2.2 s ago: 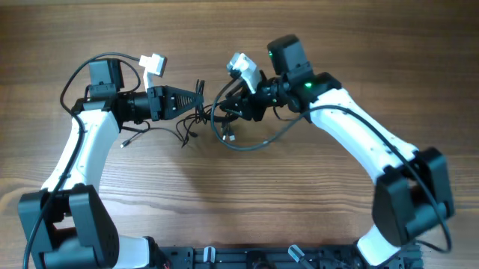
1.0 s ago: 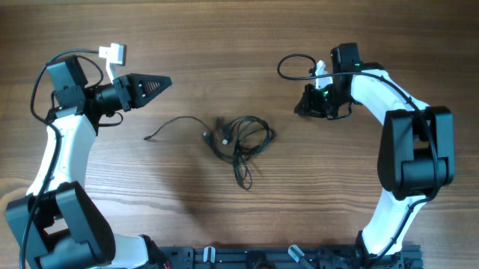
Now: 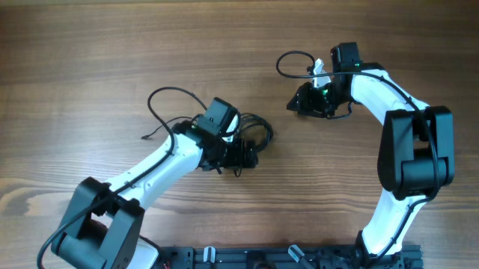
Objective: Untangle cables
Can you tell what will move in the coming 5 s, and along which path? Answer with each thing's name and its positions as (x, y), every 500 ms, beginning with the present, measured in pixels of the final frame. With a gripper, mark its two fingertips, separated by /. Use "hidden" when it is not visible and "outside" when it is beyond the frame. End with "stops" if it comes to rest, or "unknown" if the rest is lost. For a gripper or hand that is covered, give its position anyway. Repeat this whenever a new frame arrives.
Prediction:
tangled black cables: (235, 139) (216, 123) (205, 117) (210, 125) (214, 123) (215, 119) (214, 116) (204, 110) (199, 106) (201, 106) (204, 107)
robot's left gripper: (225, 162)/(256, 160) (229, 143)/(229, 143) (201, 116)/(201, 116) (209, 129)/(209, 129) (211, 114)/(211, 114) (211, 112)/(211, 112) (211, 116)/(211, 116) (201, 105)/(201, 105) stops
robot's right gripper: (289, 107)/(299, 111) (277, 103)/(283, 105) (255, 94)/(260, 89) (223, 122)/(226, 104) (222, 125)/(228, 97) (239, 96)/(239, 96) (234, 118)/(238, 108) (223, 111)/(226, 106) (209, 110)/(216, 118) (201, 107)/(207, 115) (211, 102)/(212, 102)

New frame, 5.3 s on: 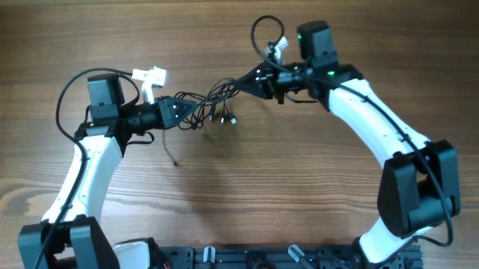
tangled black cables: (205, 107) (197, 115) (202, 117) (207, 119) (208, 115) (211, 108) (218, 98) (224, 100) (228, 112) (217, 112) (212, 114)
robot's left gripper: (195, 105)/(195, 105) (193, 105)/(193, 105) (208, 111)/(208, 111) (213, 114)/(213, 114) (214, 115)/(214, 115) (214, 115)/(214, 115) (197, 107)/(197, 107) (179, 103)/(179, 103) (175, 102)/(175, 102) (178, 101)/(178, 101) (185, 103)/(185, 103)
robot's right gripper: (238, 84)/(238, 84) (276, 69)/(276, 72) (218, 104)/(225, 114) (212, 111)/(217, 118) (206, 106)/(212, 113) (211, 104)/(211, 104) (242, 89)/(242, 89) (287, 77)/(287, 77) (351, 101)/(351, 101) (294, 96)/(303, 103) (219, 109)/(222, 111)

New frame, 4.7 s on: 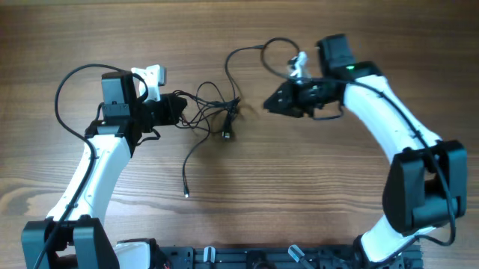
tangled black cables: (213, 112) (212, 115) (212, 116) (214, 116) (214, 114) (219, 114) (228, 108) (228, 117) (223, 115) (210, 87) (238, 132)
robot's left gripper: (185, 102)/(185, 101) (182, 103)/(183, 103) (183, 107)/(183, 107) (183, 107)/(183, 107) (185, 107)/(185, 107) (186, 109)/(186, 109) (186, 110)/(186, 110) (176, 112)/(177, 112) (177, 110)/(177, 110) (184, 70)/(184, 70) (209, 100)/(209, 100)
robot's right gripper: (264, 106)/(268, 108) (197, 119)/(201, 120) (195, 120)/(200, 122) (190, 110)/(201, 114) (190, 109)/(198, 112) (217, 95)/(217, 95) (255, 82)/(255, 82) (291, 106)/(295, 107) (289, 104)/(310, 108) (282, 79)/(304, 79) (264, 73)/(265, 72)

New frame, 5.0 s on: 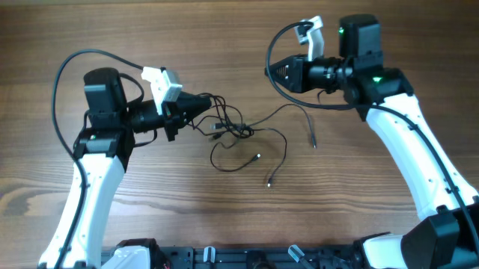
tangled black cables: (238, 133) (238, 125) (232, 123) (226, 125) (220, 128) (221, 131) (223, 134) (220, 134) (211, 130) (209, 133) (208, 137)
robot's left gripper: (209, 101)/(209, 101) (213, 88)/(213, 89) (200, 97)/(201, 99) (189, 104)/(189, 104) (163, 75)/(173, 81) (144, 61)/(160, 59) (198, 106)/(214, 103) (186, 139)/(195, 137) (160, 146)/(171, 143) (141, 125)/(160, 115) (190, 116)/(202, 113)
robot's right gripper: (266, 72)/(268, 71) (234, 85)/(235, 85) (223, 122)/(223, 122) (220, 113)/(220, 113) (217, 140)/(217, 140) (209, 142)/(212, 142) (229, 103)/(240, 103) (226, 120)/(234, 120) (239, 135)/(240, 135) (232, 120)/(243, 119) (228, 109)/(242, 107)

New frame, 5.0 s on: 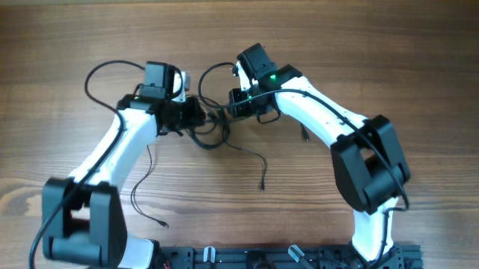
tangled black cables: (208, 137) (209, 140) (212, 140) (211, 140) (211, 139) (211, 138) (217, 136) (219, 138) (218, 139) (221, 135) (229, 129)
robot's left gripper: (193, 117)/(203, 115) (192, 123)/(202, 120) (182, 126)/(204, 121) (172, 131)/(204, 120) (166, 123)/(194, 108) (169, 114)/(188, 103) (188, 97)/(188, 97) (219, 104)/(219, 104) (218, 112)/(218, 112) (218, 116)/(218, 116) (203, 122)/(203, 122)
robot's right gripper: (229, 111)/(242, 109) (229, 145)/(233, 146) (220, 125)/(229, 124) (222, 114)/(235, 112) (220, 109)/(236, 107) (218, 109)/(233, 107) (223, 107)/(235, 107) (236, 100)/(239, 100) (225, 110)/(222, 106) (202, 125)/(202, 125) (258, 110)/(258, 110)

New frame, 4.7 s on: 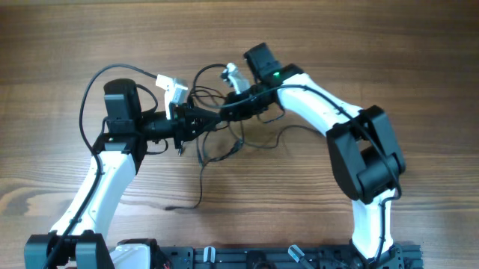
tangled black cables: (222, 132) (234, 128) (242, 118) (245, 117) (246, 117) (239, 120) (228, 125) (223, 126) (222, 126) (222, 127) (218, 125)
robot's left gripper: (218, 118)/(218, 118) (187, 126)/(187, 126) (154, 113)/(183, 108) (197, 139)/(226, 139) (208, 150)/(209, 150) (175, 117)/(198, 113) (134, 122)/(162, 106) (128, 128)/(156, 111) stops
robot's right gripper: (223, 117)/(223, 117) (259, 110)/(259, 110) (278, 98)/(278, 98) (276, 97)/(278, 98) (268, 96)/(287, 101) (249, 107)/(271, 109) (224, 119)/(248, 118) (220, 125)/(243, 122) (224, 95)/(236, 92) (218, 134)/(227, 130) (214, 113)/(215, 113)

